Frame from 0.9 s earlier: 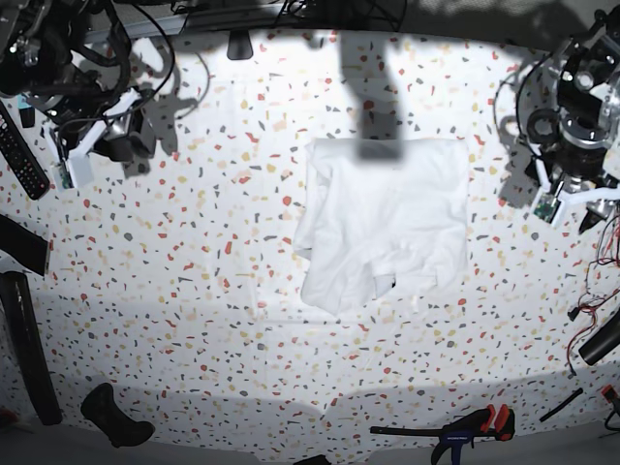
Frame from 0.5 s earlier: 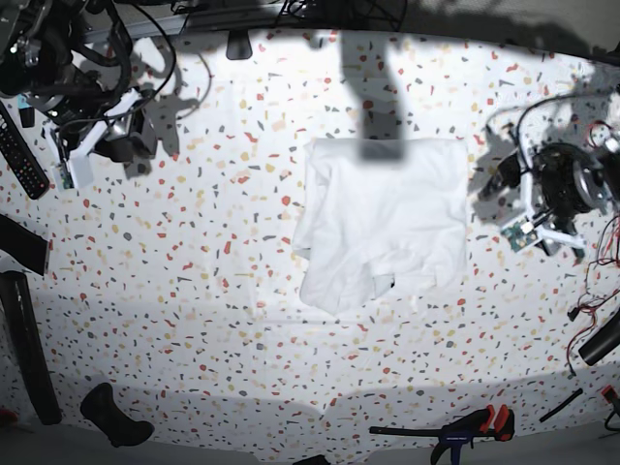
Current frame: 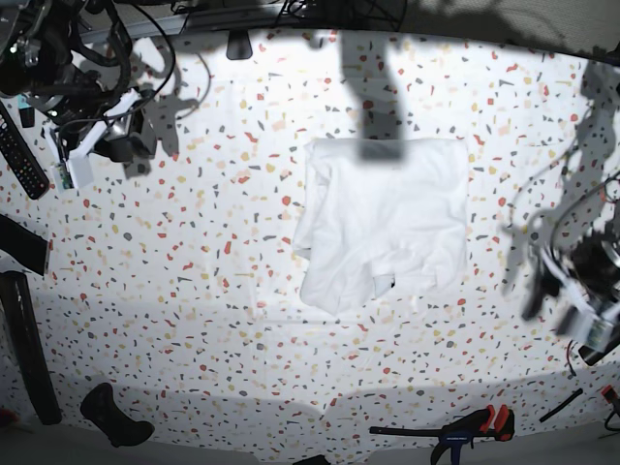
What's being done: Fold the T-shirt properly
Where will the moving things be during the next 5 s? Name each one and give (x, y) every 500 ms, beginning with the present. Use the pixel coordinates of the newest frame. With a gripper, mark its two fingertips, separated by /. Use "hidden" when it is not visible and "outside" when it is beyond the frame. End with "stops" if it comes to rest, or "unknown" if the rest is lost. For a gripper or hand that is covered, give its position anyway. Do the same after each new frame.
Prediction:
robot's left gripper: (548, 328)/(521, 312) outside/(617, 412) (555, 392)/(530, 373) (585, 394)/(557, 383) outside (534, 345)/(514, 322) (544, 351)/(520, 336) (614, 243)/(596, 239) (582, 137)/(558, 120) (574, 21)/(552, 13) outside
robot's right gripper: (155, 165)/(135, 175) (155, 165)/(135, 175) (155, 165)/(135, 175) (155, 165)/(135, 175) (155, 165)/(135, 175) (155, 165)/(135, 175) (155, 160)/(136, 170) (166, 91)/(147, 101) (151, 10)/(133, 19) outside outside

